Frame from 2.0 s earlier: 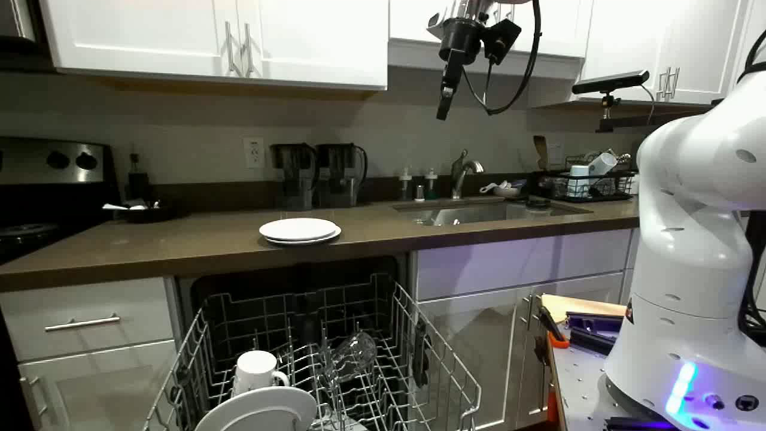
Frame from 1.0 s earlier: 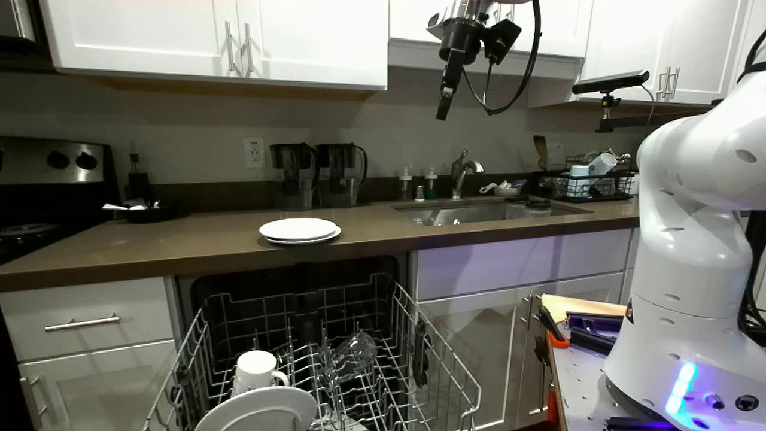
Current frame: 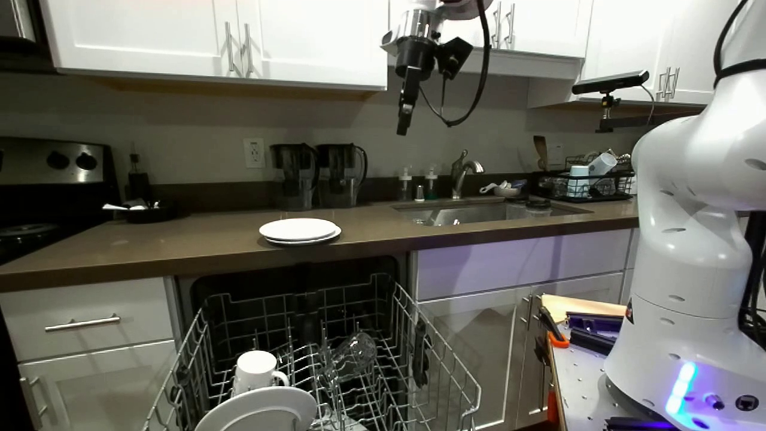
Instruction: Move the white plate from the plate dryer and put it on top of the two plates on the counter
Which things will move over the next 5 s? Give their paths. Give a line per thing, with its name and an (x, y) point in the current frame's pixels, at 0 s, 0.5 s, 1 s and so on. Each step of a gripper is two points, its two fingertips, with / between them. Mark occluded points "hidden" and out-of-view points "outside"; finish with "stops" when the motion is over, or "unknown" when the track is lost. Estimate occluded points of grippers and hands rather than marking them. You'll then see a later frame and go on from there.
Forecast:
gripper: (401, 136)/(404, 128) (352, 155)/(353, 151) (318, 170)/(319, 170) (299, 208)/(301, 212) (291, 216)/(293, 222) (271, 238)/(272, 248) (245, 288)/(239, 306) (245, 340)/(239, 366) (245, 355)/(238, 381) (244, 356)/(236, 382) (239, 364)/(232, 390)

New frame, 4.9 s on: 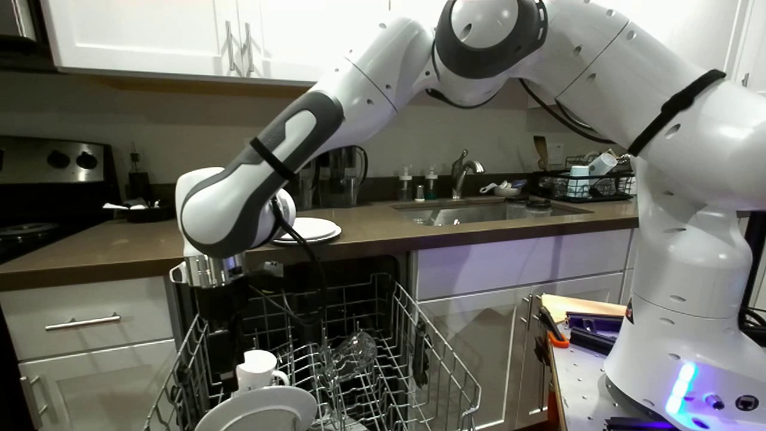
white plate: (254, 430) (254, 430) (254, 429) (254, 428) (254, 426) (254, 424) (254, 425) (254, 427) (254, 425) (253, 420) (252, 413)
gripper: (240, 364)/(232, 389) (242, 368)/(235, 393) (250, 383)/(245, 409) (250, 396)/(247, 410) (248, 399)/(247, 404) (248, 393)/(246, 408) (248, 392)/(246, 409) (247, 385)/(243, 410) (247, 395)/(245, 410) (245, 401)/(244, 405) (243, 395)/(243, 399)

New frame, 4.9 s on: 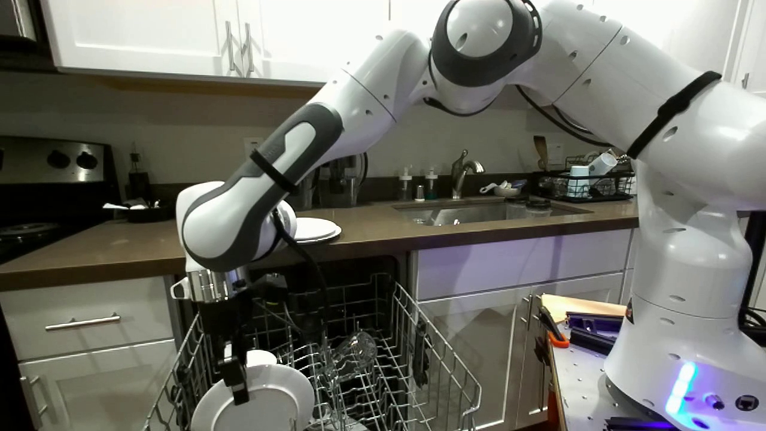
gripper: (244, 397)/(243, 401) (244, 379)/(243, 383) (249, 359)/(248, 363) (258, 348)/(257, 359) (255, 345)/(253, 367) (249, 356)/(246, 380) (244, 363)/(238, 387) (244, 371)/(237, 395) (246, 373)/(240, 396) (250, 378)/(244, 400) (250, 391)/(246, 407)

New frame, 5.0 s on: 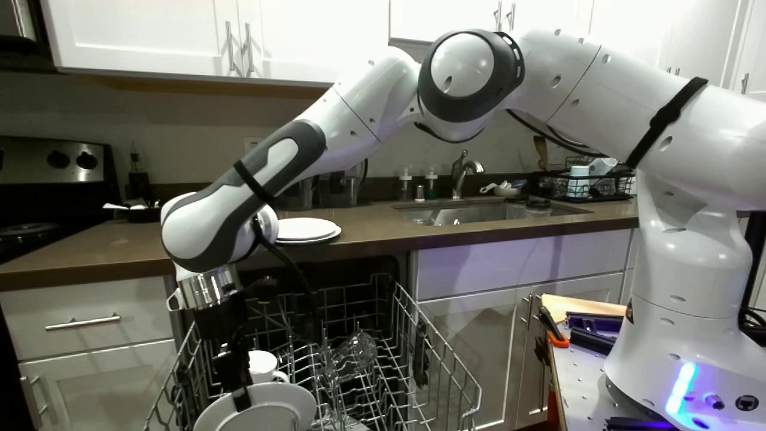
white plate: (254, 427) (254, 420) (254, 418) (254, 418) (251, 415) (248, 411) (245, 408) (236, 392) (235, 375) (245, 356) (257, 341)
gripper: (250, 391)/(246, 407) (248, 399)/(247, 404) (248, 397)/(247, 400) (248, 396)/(247, 400) (248, 396)/(247, 400) (248, 396)/(247, 400) (242, 388)/(241, 391) (232, 369)/(231, 372) (230, 351)/(228, 353) (237, 331)/(234, 333) (248, 314)/(246, 317)

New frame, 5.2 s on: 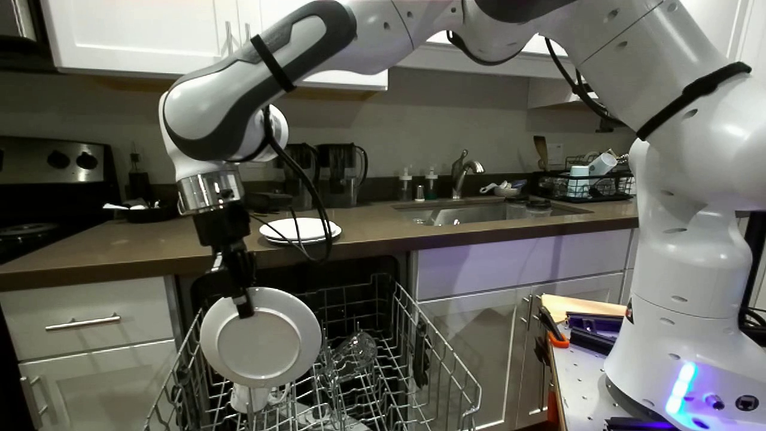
white plate: (261, 338) (262, 338) (260, 308) (257, 275) (251, 223) (248, 201) (253, 189) (260, 186) (264, 194) (262, 199) (264, 201)
gripper: (251, 313)/(248, 315) (253, 313)/(250, 316) (252, 311)/(250, 313) (252, 259)/(250, 261) (249, 197)/(247, 199) (246, 170)/(244, 173) (251, 170)/(249, 173) (257, 165)/(255, 168) (260, 181)/(259, 185) (256, 188)/(254, 191) (258, 193)/(255, 197)

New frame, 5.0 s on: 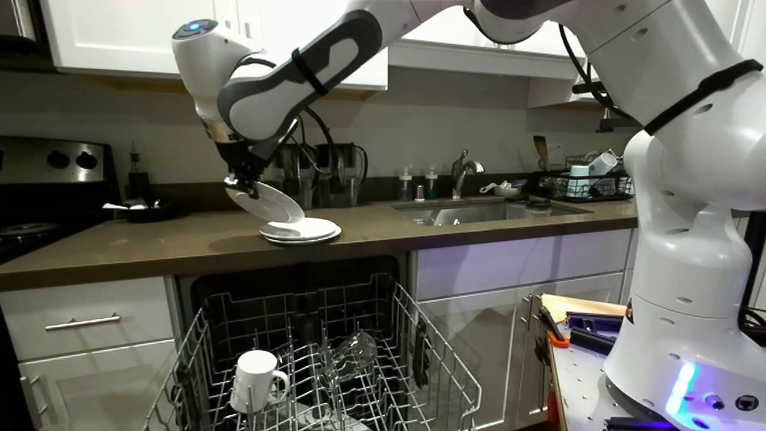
white plate: (264, 201) (278, 198) (299, 205) (310, 210) (308, 213) (306, 215) (305, 217) stops
gripper: (258, 193)/(255, 197) (266, 189)/(264, 193) (285, 196)/(283, 200) (294, 205)/(292, 209) (291, 206)/(289, 210) (289, 208)/(287, 212) (288, 213)/(286, 217) (289, 217)/(288, 222) (288, 216)/(285, 224) (287, 209)/(282, 224) (284, 211)/(279, 225)

